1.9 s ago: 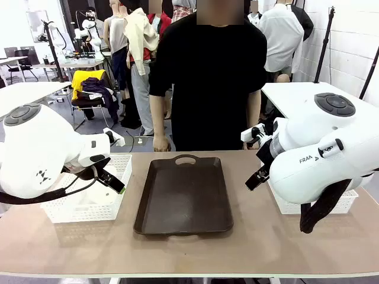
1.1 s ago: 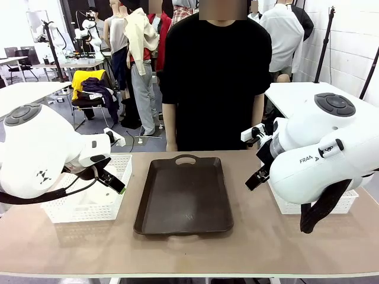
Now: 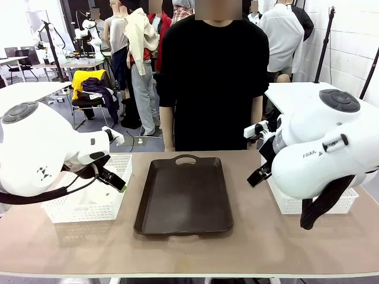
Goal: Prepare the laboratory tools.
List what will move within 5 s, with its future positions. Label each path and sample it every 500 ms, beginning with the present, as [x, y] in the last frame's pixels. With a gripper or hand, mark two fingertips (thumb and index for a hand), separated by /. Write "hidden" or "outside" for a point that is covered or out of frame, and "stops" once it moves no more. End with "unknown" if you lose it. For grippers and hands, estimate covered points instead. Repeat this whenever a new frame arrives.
hand on the left: [174, 160]/[170, 165] [172, 160]/[169, 166] [172, 161]/[169, 166] [173, 161]/[169, 166] [176, 160]/[172, 166] [180, 160]/[176, 165] [184, 159]/[180, 164] [185, 159]/[182, 164] [187, 159]/[184, 164] [185, 159]/[181, 164] [182, 159]/[179, 164]
hand on the right: [248, 157]/[252, 162] [246, 157]/[249, 163] [246, 158]/[249, 163] [246, 158]/[249, 163] [248, 158]/[251, 163] [251, 156]/[254, 161] [257, 153]/[261, 158] [275, 131]/[280, 134] [280, 131]/[290, 141] [275, 131]/[286, 142] [273, 131]/[285, 143]
robot's left gripper: [123, 190]/[104, 179] [108, 165]/[93, 168] [76, 135]/[82, 154] [73, 141]/[81, 162] [76, 139]/[85, 165] [57, 128]/[72, 159] stops
robot's right gripper: [272, 170]/[252, 183] [286, 154]/[266, 152] [293, 149]/[283, 132] [294, 154]/[287, 135] [293, 153]/[289, 127] [313, 139]/[320, 107] stops

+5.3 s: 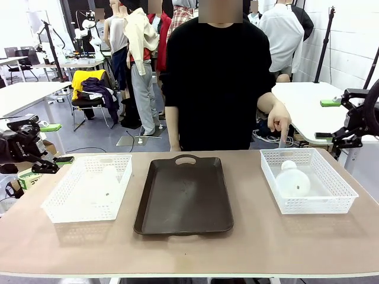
hand on the right: [272, 130]/[284, 143] [273, 128]/[286, 140] [277, 127]/[289, 138] [277, 127]/[289, 138] [276, 127]/[287, 139] [274, 127]/[284, 139] [267, 140]/[275, 148] [261, 150]/[266, 156] [257, 153]/[261, 158] [253, 155]/[256, 160] [253, 156]/[256, 161]
robot's right gripper: [315, 135]/[320, 105] [330, 110]/[315, 87] [335, 143]/[307, 130] [329, 154]/[300, 144] [332, 153]/[302, 143] [318, 150]/[290, 146] [309, 164]/[283, 159] [304, 168]/[279, 162] [302, 169]/[278, 163] [301, 171]/[278, 166] [297, 172]/[282, 169]

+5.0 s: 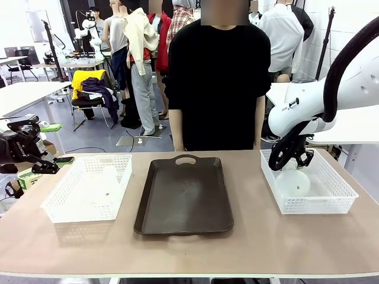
translucent white conical flask: [292, 180] [294, 180] [295, 180] [295, 180] [295, 180] [299, 178] [303, 177] [309, 172] [315, 162] stops
hand on the left: [184, 160]/[180, 165] [184, 160]/[180, 165] [184, 160]/[180, 165] [184, 160]/[180, 165] [184, 160]/[180, 165] [183, 160]/[180, 165] [183, 159]/[180, 165] [184, 158]/[181, 163] [187, 145]/[182, 153] [183, 133]/[178, 142] [181, 145]/[177, 155]
robot's right gripper: [297, 172]/[282, 169] [299, 172]/[285, 169] [299, 172]/[285, 169] [299, 172]/[285, 169] [299, 172]/[285, 169] [299, 172]/[285, 169] [300, 172]/[285, 169] [309, 163]/[293, 160] [312, 149]/[294, 146] stops

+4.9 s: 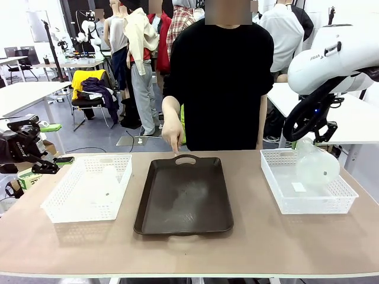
translucent white conical flask: [316, 162] [316, 163] [291, 156] [243, 158] [215, 170] [212, 170] stops
hand on the left: [180, 144]/[176, 154] [182, 147]/[178, 156] [181, 145]/[176, 153] [177, 145]/[170, 153] [159, 118]/[147, 99] [172, 103]/[158, 75] [173, 104]/[161, 74] [171, 110]/[163, 79] [169, 115]/[164, 85] [146, 98]/[131, 125] [162, 112]/[145, 136]
robot's right gripper: [312, 150]/[295, 147] [312, 150]/[295, 147] [283, 140]/[266, 138] [236, 141]/[220, 139] [210, 158]/[195, 157] [207, 159]/[192, 157] stops

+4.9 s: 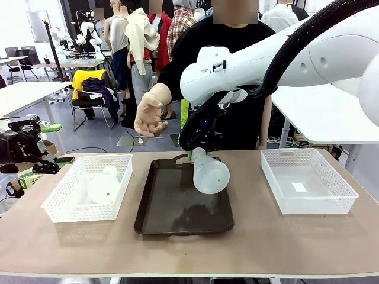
translucent white conical flask: [210, 172] [210, 172] [210, 172] [207, 168] [202, 162] [196, 157] [192, 153] [187, 150] [184, 150] [182, 154] [181, 159]
hand on the left: [161, 105]/[144, 133] [164, 137]/[149, 146] [166, 139]/[157, 144] [167, 142]/[161, 147] [167, 148]/[162, 153] [167, 153]/[163, 158] outside outside outside outside outside
hand on the right: [258, 155]/[261, 160] [256, 155]/[259, 160] [256, 155]/[259, 160] [252, 152]/[255, 157] [245, 147]/[248, 151] [239, 141]/[241, 145] outside outside outside outside outside
robot's right gripper: [205, 159]/[191, 158] [205, 159]/[191, 158] [205, 159]/[191, 158] [193, 153]/[179, 152] [180, 138]/[172, 137] [173, 134]/[170, 135] [173, 135]/[170, 136] [170, 135]/[169, 138] [168, 122]/[169, 128] [171, 129]/[173, 135] [175, 134]/[176, 140]

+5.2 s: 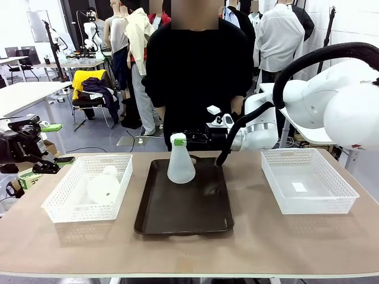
hand on the left: outside outside outside outside outside outside outside outside outside [147, 144]/[139, 147] [131, 128]/[123, 129]
robot's right gripper: [173, 136]/[175, 141] [173, 137]/[174, 141] [175, 135]/[177, 142] [176, 134]/[178, 140] [176, 134]/[178, 140] [176, 135]/[178, 140] [181, 131]/[183, 138] [211, 121]/[208, 130] [253, 113]/[243, 121] [269, 110]/[257, 117] [267, 110]/[256, 118]

